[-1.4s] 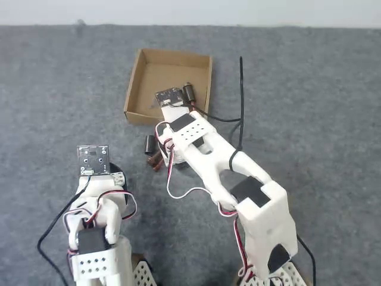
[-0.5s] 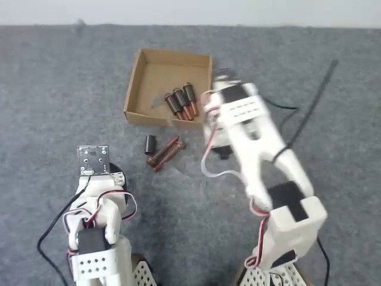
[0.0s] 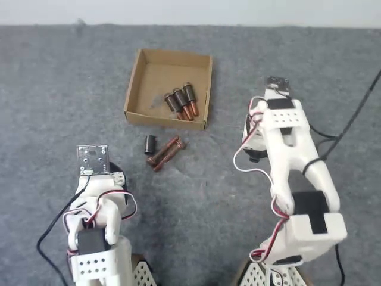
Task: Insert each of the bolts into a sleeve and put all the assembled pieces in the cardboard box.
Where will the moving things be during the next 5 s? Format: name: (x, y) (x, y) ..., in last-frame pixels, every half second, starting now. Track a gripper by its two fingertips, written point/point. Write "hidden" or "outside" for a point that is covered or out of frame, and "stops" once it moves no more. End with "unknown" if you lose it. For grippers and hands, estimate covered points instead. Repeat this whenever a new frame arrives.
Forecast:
black sleeve: (254, 157) (257, 155) (259, 153) (261, 150) (261, 150) (261, 148) (261, 148) (261, 148) (262, 147) hidden hidden
copper bolt: (170, 156) hidden hidden hidden (170, 156) (170, 156) (170, 156) (173, 157) (175, 162) hidden hidden
left gripper: (98, 163)/(108, 163) (122, 162)/(134, 165) (145, 161)/(160, 168) (169, 160)/(186, 171) (162, 148)/(180, 157) (170, 147)/(188, 159) (173, 146)/(187, 158) (176, 145)/(183, 151) (178, 148)/(185, 153) (133, 145)/(142, 147) (99, 153)/(108, 150)
right gripper: (249, 156)/(260, 156) (251, 154)/(262, 154) (254, 151)/(265, 152) (257, 149)/(267, 150) (257, 149)/(267, 150) (257, 147)/(267, 148) (257, 147)/(267, 148) (257, 147)/(267, 148) (257, 145)/(267, 147) (253, 136)/(264, 137) (233, 116)/(243, 116)

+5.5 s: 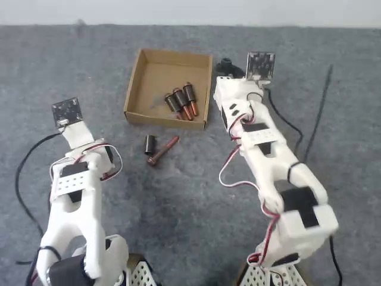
black sleeve: (226, 64) (202, 71) (186, 114) (193, 132) (196, 143) (196, 144) (196, 145) (196, 145) hidden hidden hidden
copper bolt: hidden hidden hidden hidden hidden hidden (159, 101) (183, 112) (198, 120) (201, 118) (197, 116)
left gripper: (92, 157)/(101, 154) (91, 155)/(99, 152) (91, 155)/(99, 152) (91, 155)/(99, 152) (101, 144)/(110, 142) (127, 117)/(138, 116) (153, 97)/(165, 99) (178, 110)/(190, 113) (193, 117)/(205, 121) (195, 114)/(208, 119) (191, 112)/(204, 117)
right gripper: (219, 66)/(232, 66) (196, 72)/(208, 70) (180, 117)/(193, 110) (186, 133)/(198, 127) (189, 143)/(202, 137) stops

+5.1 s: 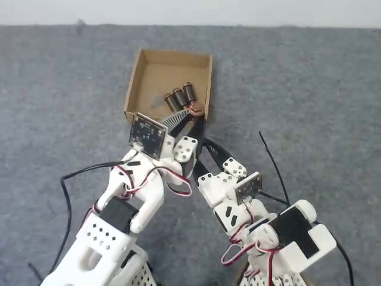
copper bolt: (196, 116) (198, 121) (198, 130) (197, 138) (197, 142) (197, 147) stops
left gripper: (190, 111)/(202, 117) (193, 117)/(205, 122) (192, 125)/(204, 129) (191, 133)/(203, 137) (189, 135)/(203, 141) (184, 133)/(207, 142) (180, 131)/(205, 141) (163, 127)/(191, 135) (112, 121)/(141, 120) (95, 136)/(117, 133) (89, 156)/(102, 155)

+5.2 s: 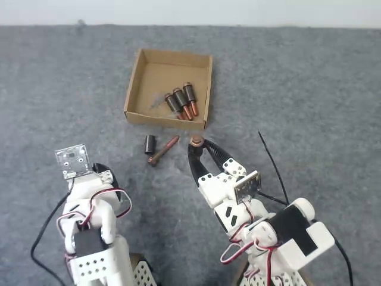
black sleeve: (196, 148) (193, 146) (196, 134) (205, 109) (205, 96) hidden hidden hidden hidden hidden hidden
copper bolt: (196, 147) (194, 147) (198, 137) (207, 114) (208, 102) hidden hidden hidden hidden (201, 101) (201, 101)
left gripper: (86, 164)/(96, 163) (90, 170)/(100, 169) (92, 173)/(102, 172) stops
right gripper: (190, 147)/(204, 141) (186, 146)/(200, 139) (190, 135)/(203, 128) (198, 111)/(211, 105) (198, 98)/(210, 93) (197, 96)/(208, 92) (195, 94)/(206, 91) (195, 95)/(207, 92) (194, 97)/(207, 93) (191, 100)/(205, 96) (175, 114)/(189, 111)

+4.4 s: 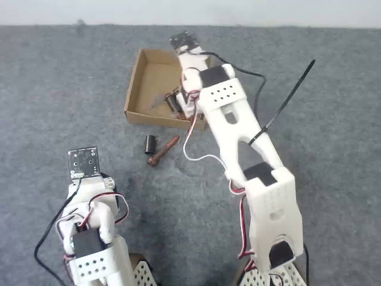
right gripper: (194, 98)/(208, 94) (178, 112)/(192, 108) (162, 125)/(177, 122) (148, 137)/(165, 134) (146, 140)/(163, 138) (144, 142)/(162, 141) (143, 144)/(161, 144) (146, 144)/(163, 145) (144, 146)/(161, 146) (143, 147)/(157, 147) (144, 148)/(156, 146)

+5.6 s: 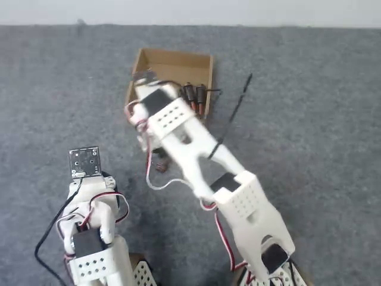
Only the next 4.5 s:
black sleeve: (161, 151) (196, 138) (217, 149) (230, 157) (243, 165) (251, 170) stops
left gripper: (92, 172)/(102, 171) (92, 172)/(102, 171) (92, 172)/(102, 171) (87, 164)/(95, 162) (81, 156)/(87, 154) (83, 146)/(92, 144) (113, 150)/(129, 150) (150, 165)/(172, 169) (158, 164)/(183, 168) (159, 161)/(171, 164)
right gripper: (155, 151)/(167, 148) (191, 137)/(202, 136) (211, 147)/(223, 146) (224, 156)/(236, 155) (237, 165)/(249, 164) (245, 170)/(257, 169) stops

